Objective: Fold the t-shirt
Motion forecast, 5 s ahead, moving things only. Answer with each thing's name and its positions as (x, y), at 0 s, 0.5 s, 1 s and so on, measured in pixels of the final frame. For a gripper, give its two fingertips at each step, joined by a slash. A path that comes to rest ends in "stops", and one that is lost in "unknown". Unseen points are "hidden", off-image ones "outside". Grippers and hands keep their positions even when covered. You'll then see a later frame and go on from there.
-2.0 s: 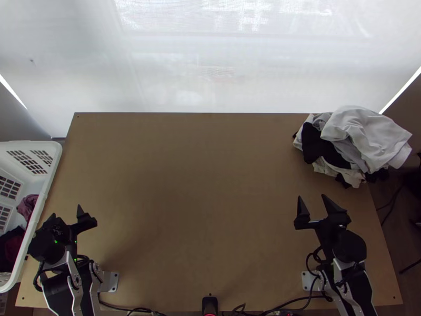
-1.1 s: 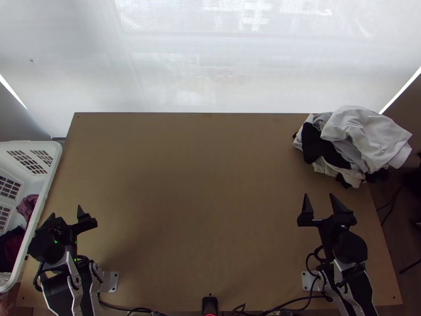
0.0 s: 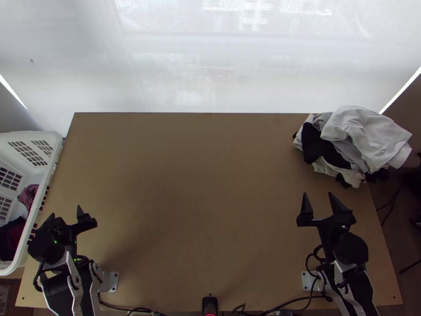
purple t-shirt: (28, 197) (28, 197) (28, 197) hidden (28, 197) (28, 197) (28, 197) (28, 197) (27, 197) (22, 198) (13, 194)
robot's left gripper: (55, 214)/(82, 206) (71, 207)/(97, 204) (49, 184)/(76, 177) (15, 168)/(44, 157) outside/(15, 154) outside/(8, 172) (7, 195)/(23, 180) (14, 204)/(26, 189) (20, 201)/(23, 197) (9, 197)/(9, 197) outside
robot's right gripper: (303, 192)/(329, 191) (314, 190)/(343, 191) (324, 185)/(356, 185) (324, 168)/(356, 171) (320, 174)/(351, 175) (319, 178)/(349, 178) (320, 184)/(350, 184) (321, 190)/(351, 190) (320, 192)/(350, 192) (321, 193)/(351, 194) (324, 192)/(354, 194)

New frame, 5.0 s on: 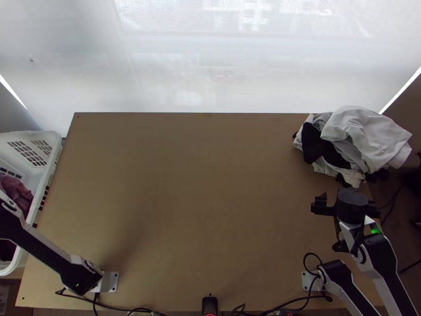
purple t-shirt: (13, 194) (11, 137) (46, 102) (121, 140) (197, 177) (212, 194) stops
robot's left gripper: outside outside outside (164, 74)/(164, 74) (250, 151)/(250, 151) (273, 191)/(276, 195) (241, 174)/(263, 192) (183, 152)/(206, 165) (155, 154)/(178, 165) (140, 172)/(162, 182) (136, 183)/(158, 192)
robot's right gripper: (324, 192)/(354, 194) (327, 191)/(358, 194) (329, 191)/(360, 195) (332, 191)/(363, 196) (337, 187)/(368, 193) (333, 176)/(366, 177) (304, 173)/(333, 166) (273, 187)/(296, 172) (254, 206)/(271, 186) (246, 217)/(260, 197) (248, 208)/(252, 202)

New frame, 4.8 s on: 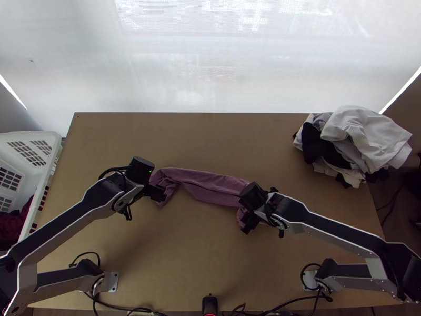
purple t-shirt: (212, 194) (212, 192) (212, 191) (212, 190) (208, 177) (204, 163) (201, 150) (195, 145) (196, 173) (200, 185) (200, 186)
robot's left gripper: (137, 179)/(159, 188) (136, 194)/(156, 204) (141, 200)/(158, 209) (153, 202)/(155, 203) (155, 198)/(155, 198) (142, 172)/(142, 172) (116, 131)/(116, 131) (93, 105)/(93, 105) (115, 123)/(115, 123) (122, 131)/(122, 131) (124, 133)/(124, 133)
robot's right gripper: (245, 215)/(255, 200) (251, 202)/(252, 201) (250, 199)/(251, 199) (251, 200)/(252, 199) (251, 200)/(252, 200) (256, 189)/(257, 188) (269, 145)/(270, 145) (272, 148)/(273, 147) (269, 188)/(280, 177) (264, 205)/(275, 190) (260, 229)/(268, 214)

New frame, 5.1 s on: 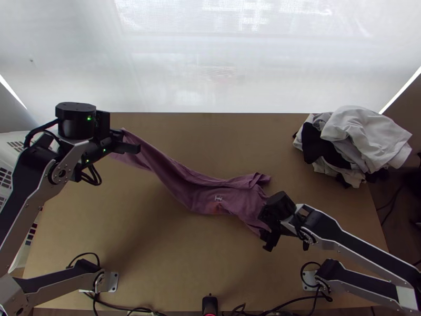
purple t-shirt: (200, 186) (200, 186) (195, 181) (194, 154) (201, 119) (205, 110) (207, 137) (201, 155) (204, 157) (209, 160) (209, 161)
robot's left gripper: (124, 133)/(124, 133) (123, 133)/(123, 133) (117, 130)/(117, 130) (92, 120)/(92, 120) (60, 97)/(60, 97) (15, 68)/(15, 68) (1, 81)/(1, 81) (67, 104)/(67, 104) (110, 116)/(110, 116) (115, 122)/(125, 122) (119, 146)/(134, 149)
robot's right gripper: (259, 231)/(266, 216) (259, 228)/(261, 223) (262, 194)/(262, 194) (286, 136)/(286, 136) (330, 76)/(330, 76) (386, 38)/(386, 38) (411, 52)/(411, 52) (331, 97)/(331, 97) (292, 114)/(292, 114) (281, 125)/(287, 121) (272, 142)/(293, 130)

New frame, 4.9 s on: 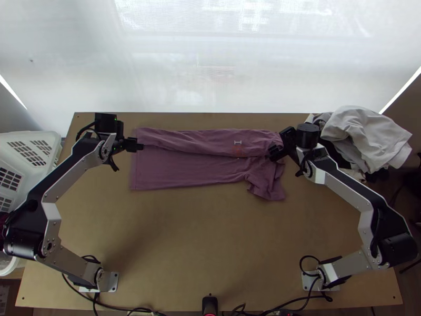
purple t-shirt: (209, 161) (209, 161) (209, 161) (209, 161) (209, 161) (209, 161) (209, 160) (205, 149) (211, 142) (212, 152) (217, 150)
robot's left gripper: (118, 139)/(133, 141) (116, 176)/(130, 179) (122, 184)/(135, 186) (132, 188)/(136, 189) (135, 187)/(135, 187) (133, 186)/(133, 186) (131, 184)/(131, 184) (122, 164)/(122, 164) (102, 138)/(102, 138) (67, 112)/(67, 112) outside
robot's right gripper: (271, 141)/(291, 129) (274, 147)/(296, 134) (274, 154)/(297, 140) (266, 168)/(286, 153) (258, 187)/(275, 170) (253, 199)/(268, 183) (260, 187)/(263, 185) (276, 155)/(276, 155) (305, 126)/(305, 126) (354, 123)/(355, 122) outside

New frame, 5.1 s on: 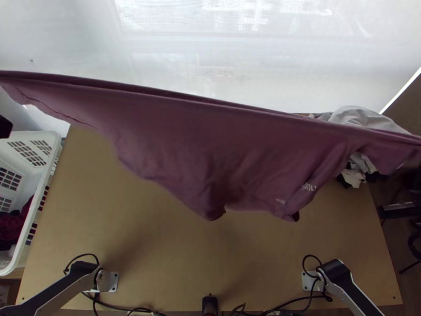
purple t-shirt: (218, 149) (229, 185) (230, 206) (219, 197) (211, 180) (208, 173) (207, 171) (206, 170) (205, 170) (205, 173) (206, 176)
robot's left gripper: outside outside (95, 175)/(95, 175) (121, 159)/(121, 159) (119, 135)/(119, 135) (123, 130)/(123, 130) (131, 126)/(131, 126) (133, 123)/(133, 123) (133, 125)/(133, 125) (129, 136)/(129, 136) (127, 146)/(127, 146)
robot's right gripper: outside outside (374, 149)/(375, 149) (305, 130)/(305, 130) (286, 115)/(286, 115) (275, 111)/(275, 111) (268, 110)/(268, 110) (265, 111)/(265, 111) (266, 118)/(266, 118) (267, 128)/(267, 128) (270, 139)/(270, 139)

